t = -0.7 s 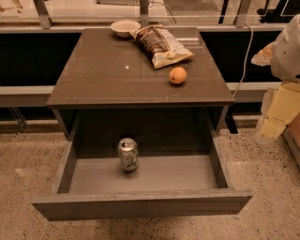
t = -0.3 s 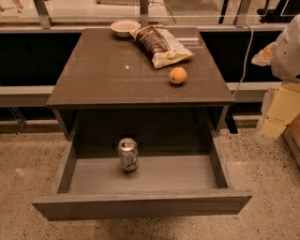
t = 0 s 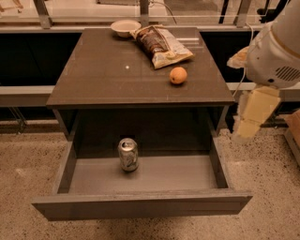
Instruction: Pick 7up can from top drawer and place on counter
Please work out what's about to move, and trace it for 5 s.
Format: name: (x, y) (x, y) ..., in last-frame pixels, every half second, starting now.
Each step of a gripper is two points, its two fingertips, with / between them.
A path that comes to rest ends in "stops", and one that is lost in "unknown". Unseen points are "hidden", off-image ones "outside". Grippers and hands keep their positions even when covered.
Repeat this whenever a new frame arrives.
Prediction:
silver 7up can: (128, 155) (128, 155) (128, 155) (128, 155) (128, 155) (128, 155) (128, 154) (128, 154) (127, 153) (132, 142) (140, 122)
robot gripper with yellow fingers: (239, 140)/(229, 64) (196, 163)/(189, 88) (173, 173)/(171, 101) (161, 175)/(164, 107) (152, 172)/(156, 110) (142, 169)/(148, 113) (133, 165)/(139, 120) (125, 161)/(129, 129) (117, 157)/(120, 137) (122, 148)/(123, 127) (130, 130)/(128, 106)

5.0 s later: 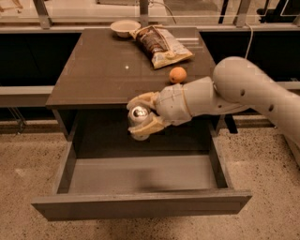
silver 7up can: (140, 122) (142, 94) (135, 73) (124, 57) (118, 45) (117, 52) (116, 60) (118, 65) (121, 70) stops
robot gripper with yellow fingers: (130, 130)/(128, 106) (132, 101)/(128, 77) (124, 77)/(121, 55) (113, 56)/(113, 39) (105, 40)/(108, 25) (104, 48)/(108, 34) (103, 56)/(107, 43) (102, 60)/(111, 39) (101, 65)/(115, 36) (103, 61)/(115, 30) (112, 51)/(118, 12)

